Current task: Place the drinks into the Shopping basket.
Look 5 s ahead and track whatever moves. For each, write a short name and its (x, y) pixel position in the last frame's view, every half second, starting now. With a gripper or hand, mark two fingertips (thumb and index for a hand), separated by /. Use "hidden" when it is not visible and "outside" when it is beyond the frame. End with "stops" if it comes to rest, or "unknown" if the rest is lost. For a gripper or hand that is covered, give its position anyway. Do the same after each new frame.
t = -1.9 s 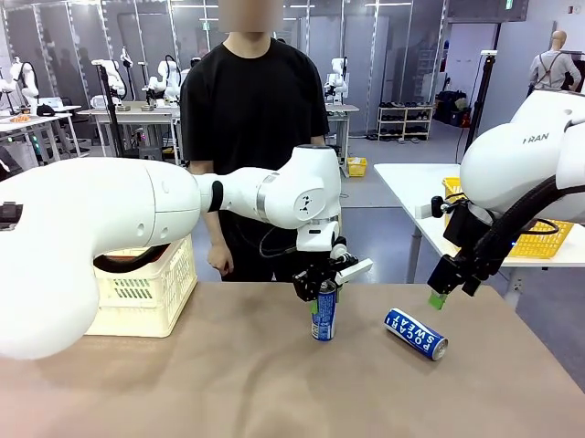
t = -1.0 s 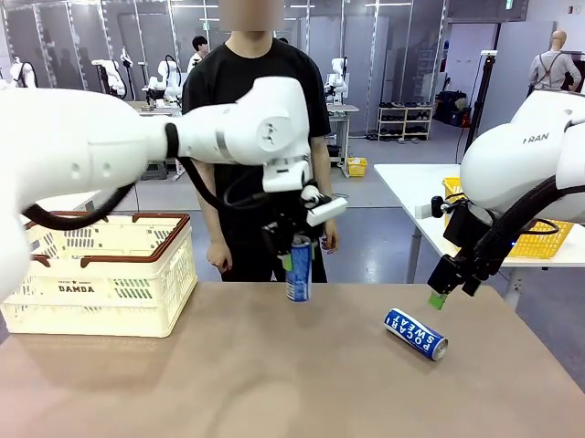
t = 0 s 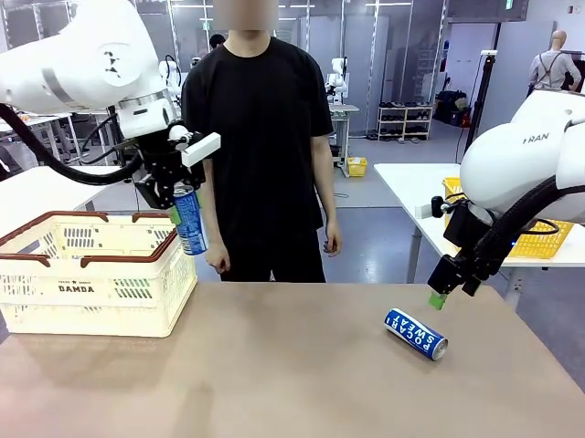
blue Pocari Sweat can: (189, 221) (183, 223) (170, 206) (150, 190) (119, 197) (110, 215) (104, 229) (103, 240) (108, 247) (112, 253) (117, 262)
hand on the left: (229, 269)/(223, 270) (231, 269)/(225, 270) (231, 269)/(225, 270) (230, 268)/(224, 269) (227, 267)/(222, 268) (224, 267)/(218, 268) (227, 268)/(222, 269) (235, 268)/(229, 269) (249, 269)/(243, 270) (262, 269)/(257, 270) (275, 270)/(270, 271)
hand on the right: (325, 248)/(329, 255) (326, 247)/(331, 254) (326, 246)/(330, 254) (326, 246)/(330, 255) (322, 246)/(327, 254) (318, 245)/(322, 253) (320, 244)/(324, 252) (327, 244)/(331, 251) (339, 244)/(343, 251) (351, 244)/(356, 251) (363, 244)/(369, 252)
robot's left gripper: (178, 220)/(197, 206) (170, 222)/(190, 208) (171, 221)/(190, 207) (138, 187)/(155, 173) (111, 197)/(125, 185) (99, 216)/(113, 204) (92, 232)/(106, 221) (95, 242)/(110, 231) (97, 248)/(112, 237) (101, 251)/(117, 240) (106, 269)/(123, 258)

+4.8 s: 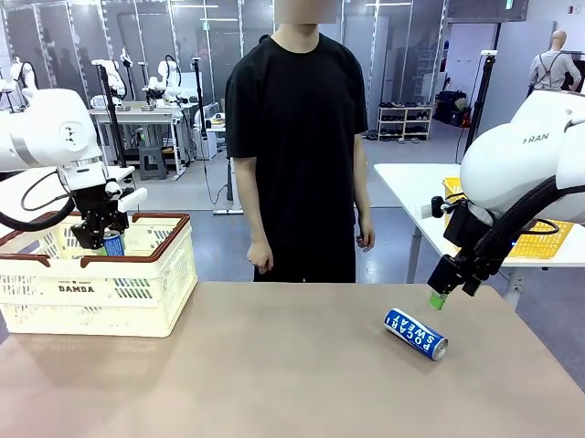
blue Pocari Sweat can: (115, 257) (120, 270) (124, 283) stops
hand on the left: (271, 269)/(265, 270) (283, 271)/(277, 272) (295, 273)/(289, 273) (290, 272)/(284, 273) (282, 271)/(276, 272) (274, 271)/(269, 272) (266, 270)/(261, 271) (257, 269)/(251, 270) (250, 267)/(244, 268) (244, 266)/(239, 267) (239, 266)/(234, 267)
hand on the right: (358, 244)/(364, 251) (371, 245)/(376, 253) (384, 246)/(389, 255) (383, 249)/(387, 258) (377, 251)/(381, 260) (367, 250)/(371, 258) (358, 248)/(363, 256) (351, 248)/(356, 256) (346, 248)/(350, 256) (340, 247)/(344, 255) (335, 246)/(339, 255)
robot's left gripper: (105, 261)/(121, 250) (111, 278)/(126, 267) (114, 286)/(128, 274) (115, 289)/(128, 277) (112, 290)/(131, 272) (106, 279)/(127, 260) (98, 262)/(121, 242) (96, 261)/(119, 242) (96, 262)/(119, 242) (91, 250)/(115, 230) (59, 234)/(91, 213)

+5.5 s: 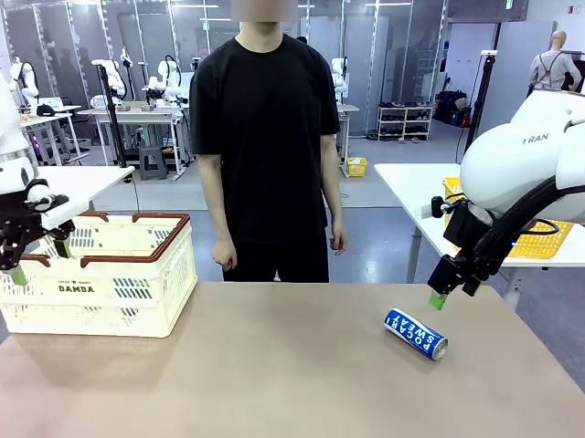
blue Pocari Sweat can: (416, 334) (416, 334) (416, 334) (416, 334) (416, 334) (416, 334) (420, 332) (418, 328) (377, 318) (349, 329) (321, 340)
hand on the left: (235, 266)/(229, 267) (233, 266)/(227, 267) (232, 266)/(226, 267) (229, 266)/(224, 267) (226, 267)/(221, 268) stops
hand on the right: (331, 246)/(335, 255) (329, 245)/(333, 254) (326, 244)/(331, 253) (323, 243)/(328, 251) (319, 242)/(324, 250) stops
robot's right gripper: (467, 294)/(435, 306) (451, 282)/(422, 298) (443, 280)/(417, 298) (438, 299)/(413, 317) (431, 320)/(406, 336) (426, 327)/(403, 341) (422, 329)/(410, 336) (423, 323)/(405, 331) (379, 313)/(360, 324) (334, 329)/(315, 346) (313, 337)/(294, 353)

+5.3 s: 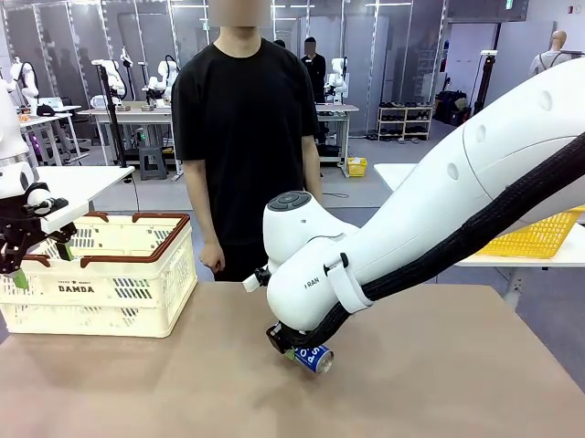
hand on the left: (223, 268)/(218, 269) (223, 268)/(218, 269) (224, 267)/(218, 268) (225, 267)/(219, 268) (223, 267)/(217, 268) (222, 266)/(216, 267) (226, 266)/(221, 267) (237, 266)/(231, 267) (250, 266)/(244, 267) (262, 267)/(256, 268) (274, 268)/(269, 269)
hand on the right: (315, 243)/(320, 250) (316, 243)/(320, 250) (316, 243)/(321, 250) (317, 243)/(322, 250) (314, 241)/(318, 249) (311, 240)/(316, 247) (315, 239)/(319, 246) (325, 239)/(330, 246) (339, 242)/(344, 249) (353, 245)/(358, 253) (367, 248)/(372, 257)
robot's left gripper: (24, 286)/(67, 260) (24, 286)/(67, 260) (24, 286)/(66, 260) (24, 286)/(66, 260) (24, 286)/(66, 260) (24, 286)/(66, 260) (24, 286)/(66, 260) (24, 286)/(66, 260) (35, 283)/(77, 256) (135, 299)/(180, 271) (251, 311)/(289, 287)
robot's right gripper: (309, 340)/(290, 355) (311, 341)/(292, 356) (310, 343)/(292, 357) (315, 337)/(287, 358) (320, 324)/(289, 347) (375, 292)/(345, 315) (455, 283)/(430, 306) (468, 291)/(443, 313) stops

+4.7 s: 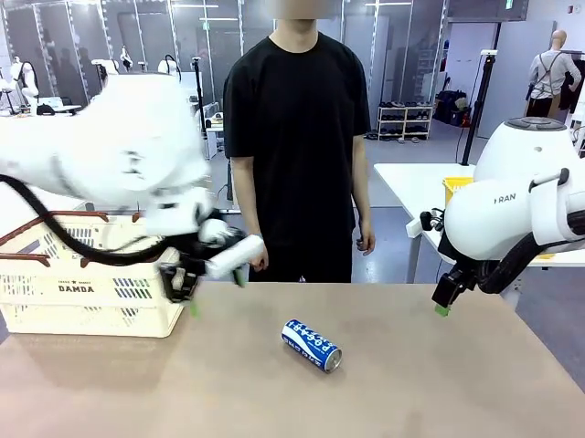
blue Pocari Sweat can: (312, 346) (312, 346) (312, 346) (312, 346) (312, 346) (312, 346) (302, 352) (303, 352) (305, 352) stops
hand on the left: (266, 267)/(261, 268) (278, 268)/(273, 269) (283, 269)/(278, 270) stops
hand on the right: (358, 246)/(364, 255) (371, 249)/(376, 258) (379, 251)/(383, 260) stops
robot's left gripper: (193, 310)/(236, 283) (273, 308)/(310, 286) (300, 307)/(334, 285) (301, 306)/(334, 284) (300, 316)/(333, 294) (304, 348)/(333, 326) (300, 362)/(326, 340) (298, 361)/(323, 338) (301, 358)/(320, 340) (303, 356)/(311, 348) (301, 360)/(316, 345)

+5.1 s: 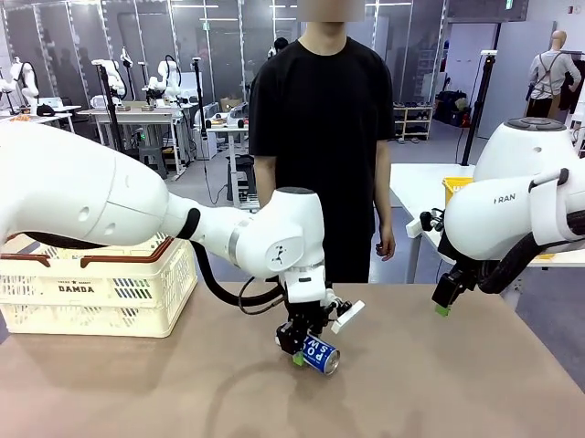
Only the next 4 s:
blue Pocari Sweat can: (308, 349) (303, 305) (300, 266) (300, 269) (295, 263) (248, 218) (180, 197) (149, 197) (142, 199)
hand on the left: (286, 269)/(281, 270) (285, 269)/(280, 270) (272, 265)/(266, 266) (262, 261)/(256, 262) (255, 259)/(249, 260) (249, 258)/(243, 259) (245, 259)/(239, 260) (241, 260)/(236, 261) (239, 261)/(234, 262)
hand on the right: (378, 251)/(382, 260) (377, 254)/(381, 263) (371, 256)/(375, 264) (362, 256)/(366, 264) (354, 256)/(358, 264) (348, 257)/(351, 264) (344, 257)/(347, 265) (340, 257)/(343, 264) (339, 257)/(342, 263)
robot's left gripper: (302, 358)/(317, 343) (295, 315)/(315, 302) (292, 278)/(312, 265) (292, 281)/(312, 268) (290, 280)/(309, 267) (246, 231)/(260, 217) (177, 208)/(186, 194) (139, 211)/(146, 197) (145, 213)/(152, 199)

